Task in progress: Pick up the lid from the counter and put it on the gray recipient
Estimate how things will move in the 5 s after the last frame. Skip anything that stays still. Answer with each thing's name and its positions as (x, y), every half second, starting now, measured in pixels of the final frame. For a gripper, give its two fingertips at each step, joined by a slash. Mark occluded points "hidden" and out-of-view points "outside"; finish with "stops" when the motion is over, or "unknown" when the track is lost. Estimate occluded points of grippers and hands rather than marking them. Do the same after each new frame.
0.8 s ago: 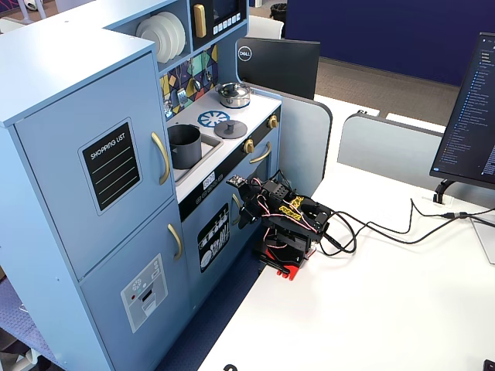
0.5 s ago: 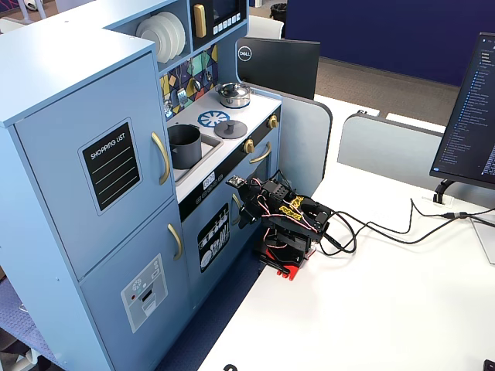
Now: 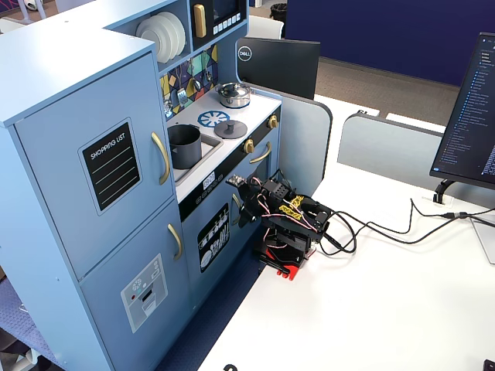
gray round lid: (230, 129) (230, 129) (230, 129) (230, 129) (231, 129) (231, 129) (232, 124) (236, 102) (189, 114) (183, 132) (183, 133)
black robot gripper: (239, 227)/(241, 225) (242, 173)/(245, 171) (234, 153)/(240, 151) (227, 134)/(236, 131) (224, 126)/(233, 123) (226, 126)/(232, 123) (227, 121)/(231, 119) (227, 99)/(231, 97) (183, 112)/(187, 107) (178, 129)/(182, 124) (177, 131)/(181, 126)

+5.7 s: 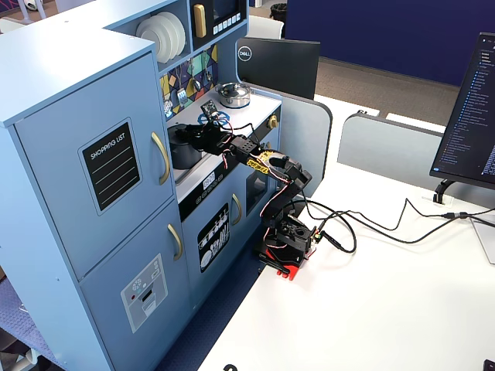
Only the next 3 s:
black robot gripper: (176, 134)/(180, 129) (172, 137)/(179, 128) (177, 139)/(185, 130) (209, 156)/(216, 150) (232, 211)/(235, 208) (238, 225)/(241, 222) (240, 227)/(242, 225)

